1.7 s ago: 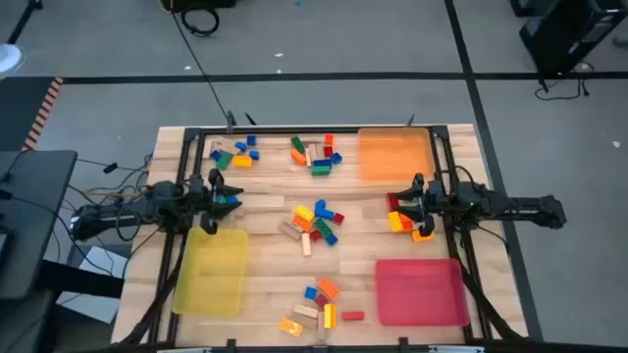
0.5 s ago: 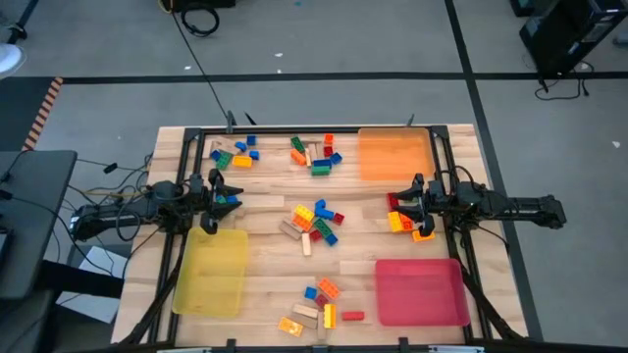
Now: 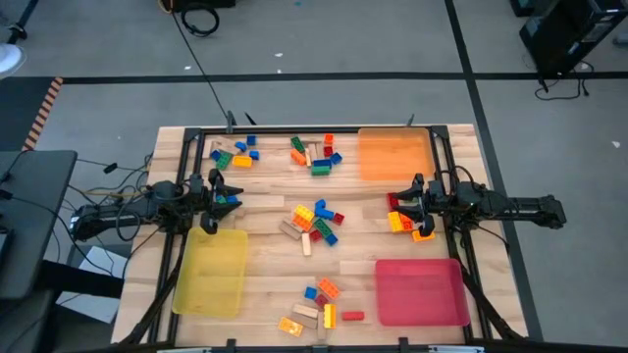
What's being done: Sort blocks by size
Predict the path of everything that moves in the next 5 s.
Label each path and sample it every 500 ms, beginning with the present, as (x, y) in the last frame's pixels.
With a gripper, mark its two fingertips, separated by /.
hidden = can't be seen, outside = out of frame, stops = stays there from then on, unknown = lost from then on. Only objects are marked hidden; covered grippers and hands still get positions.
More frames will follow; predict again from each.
robot's left gripper: (244, 192)/(242, 204) (244, 192)/(242, 204) (243, 187)/(242, 199) (239, 178)/(240, 189) (243, 187)/(244, 198) (253, 197)/(253, 209) (256, 190)/(258, 202) (229, 167)/(238, 174) (232, 173)/(240, 179) (240, 154)/(245, 164) (242, 158)/(245, 170)

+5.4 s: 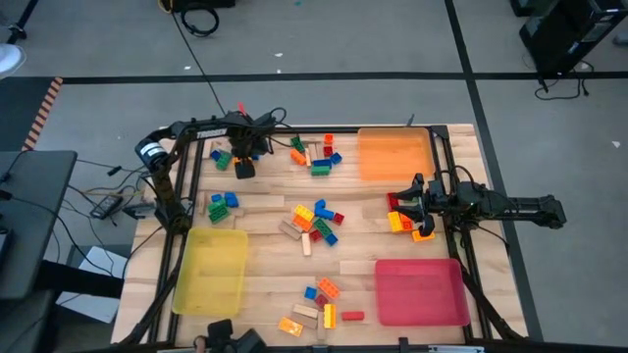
yellow toy brick: (242, 161) (242, 161) (243, 161) (242, 160) (240, 160) hidden hidden hidden hidden hidden (221, 261)
robot's left gripper: (240, 153)/(242, 166) (244, 154)/(246, 167) (244, 157)/(245, 169) (243, 159)/(244, 166) (240, 159)/(243, 165) (235, 173)/(240, 180) (223, 217)/(229, 225) (221, 256)/(226, 264) (217, 256)/(223, 266) (217, 252)/(226, 267) (223, 248)/(228, 264)

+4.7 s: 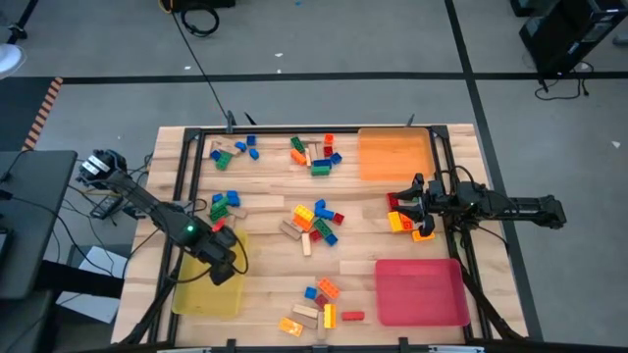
robot's left gripper: (216, 255)/(224, 270) (222, 232)/(226, 249) (220, 204)/(224, 220) (225, 190)/(232, 205) (233, 174)/(243, 188) (236, 171)/(247, 183) (235, 168)/(246, 180) (235, 168)/(246, 180) (240, 163)/(251, 174) stops
robot's right gripper: (392, 208)/(390, 197) (392, 208)/(390, 197) (392, 208)/(390, 197) (392, 207)/(391, 196) (393, 205)/(392, 193) (396, 187)/(397, 177) (403, 164)/(407, 155) (396, 144)/(404, 136) (395, 153)/(403, 148) (399, 175)/(408, 172) (406, 197)/(417, 195)

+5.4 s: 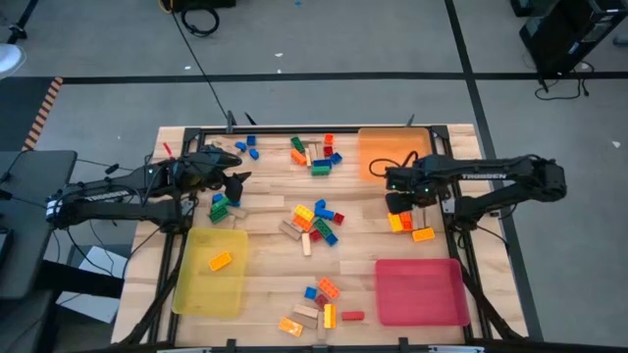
robot's right gripper: (408, 210)/(418, 208) (409, 214)/(419, 213) (407, 215)/(414, 214) (407, 215)/(413, 215) (406, 213)/(406, 213) (402, 214)/(412, 213) (403, 217)/(411, 216) (400, 208)/(407, 207) (390, 152)/(397, 151) (382, 146)/(388, 145) (376, 153)/(386, 151)

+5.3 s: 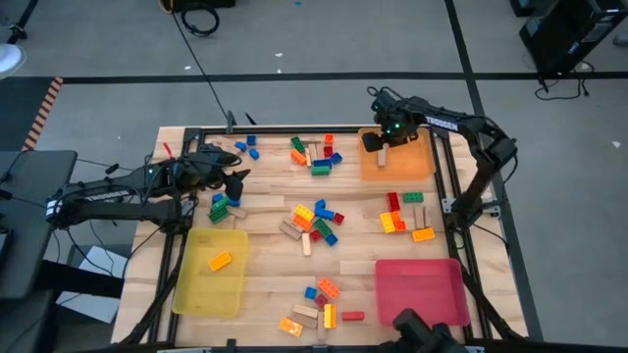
robot's left gripper: (239, 158)/(250, 171) (239, 159)/(250, 170) (238, 158)/(251, 168) (243, 162)/(255, 172) (249, 162)/(260, 175) (255, 168)/(262, 185) (269, 180)/(273, 199) (292, 197)/(295, 217) (291, 209)/(289, 227) stops
robot's right gripper: (375, 150)/(388, 148) (379, 141)/(391, 138) (379, 151)/(390, 147) (390, 165)/(402, 161) (397, 194)/(408, 191) (398, 207)/(409, 206) (400, 217)/(410, 214) (403, 229)/(412, 224) (404, 230)/(413, 225) (403, 228)/(412, 224) (401, 226)/(410, 223)

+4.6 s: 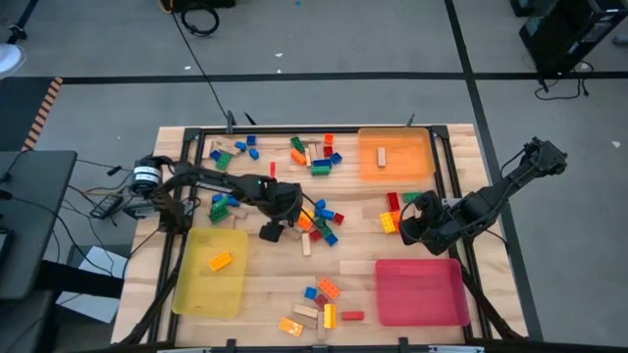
plain wooden block: (292, 227) (294, 227) (296, 227) (296, 227) (295, 221) (300, 211) (326, 182) (331, 162) (329, 156) (330, 151) (337, 139)
robot's left gripper: (290, 212)/(285, 227) (291, 214)/(287, 225) (294, 219)/(290, 228) (294, 221)/(291, 230) (291, 219)/(290, 222) (298, 208)/(298, 211) (321, 183)/(321, 185) (324, 164)/(324, 165) (322, 161)/(322, 162) (322, 155)/(322, 158) (321, 141)/(320, 149)
robot's right gripper: (402, 227)/(411, 223) (400, 224)/(409, 221) (398, 222)/(407, 219) (398, 222)/(407, 219) (397, 219)/(406, 216) (393, 214)/(401, 212) (369, 192)/(378, 189) (337, 164)/(345, 158) (323, 155)/(326, 152) (325, 149)/(326, 148) (342, 131)/(345, 130)

